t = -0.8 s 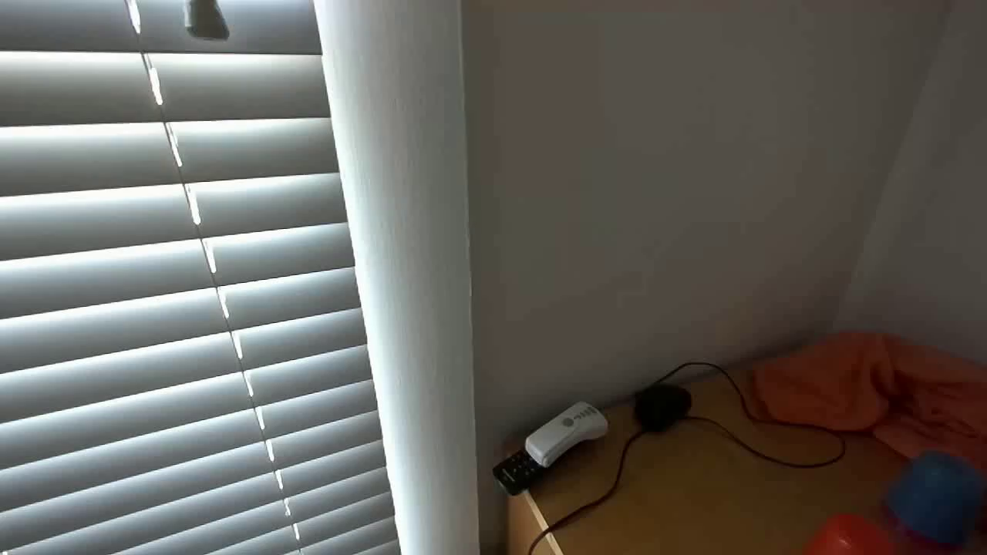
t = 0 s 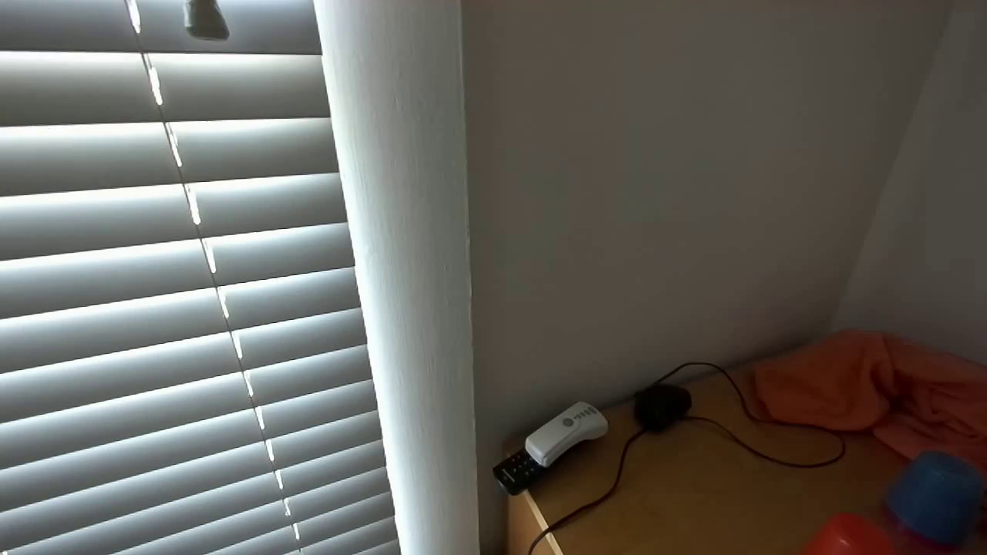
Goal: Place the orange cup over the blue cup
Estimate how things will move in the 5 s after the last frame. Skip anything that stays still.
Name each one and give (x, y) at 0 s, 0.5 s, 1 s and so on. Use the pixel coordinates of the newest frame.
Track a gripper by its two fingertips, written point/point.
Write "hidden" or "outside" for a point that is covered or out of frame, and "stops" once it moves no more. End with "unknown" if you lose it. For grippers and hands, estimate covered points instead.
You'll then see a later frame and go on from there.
orange cup: (847, 552) (847, 552) (847, 552) (847, 552) (847, 552) (847, 552) (847, 552) (858, 544) (874, 533) (954, 477) (967, 466)
black robot gripper: outside outside outside outside (936, 524)/(985, 499) (898, 536)/(954, 511) (854, 550)/(917, 524) (851, 542)/(911, 518) (864, 526)/(918, 506) (953, 457)/(985, 440) (972, 449)/(985, 433)

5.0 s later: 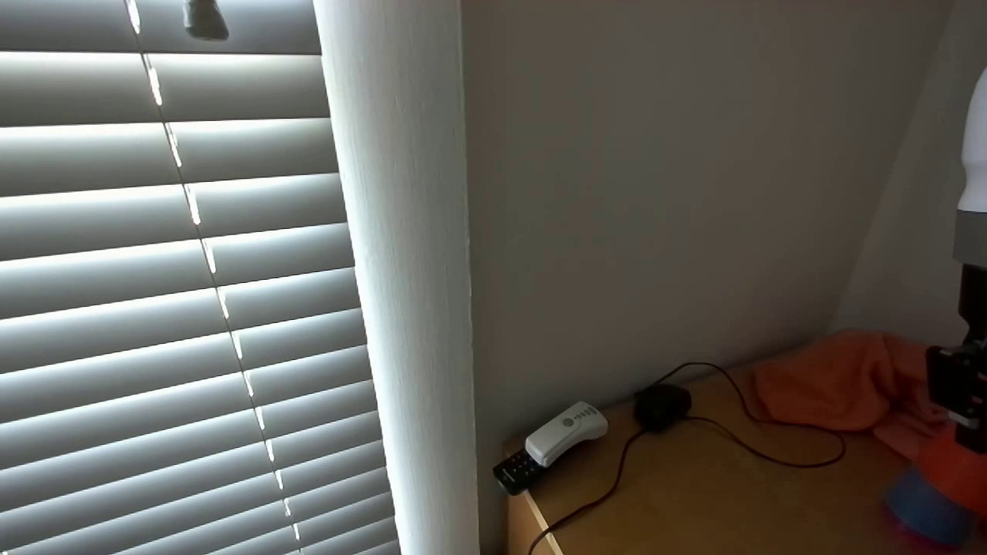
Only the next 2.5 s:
orange cup: (967, 466) (975, 456) (968, 460) (941, 486) stops
black robot gripper: (972, 449)/(985, 433) (975, 435)/(985, 426) (963, 427)/(985, 426) (926, 427)/(985, 436) (931, 384)/(985, 395) (955, 353)/(985, 366)

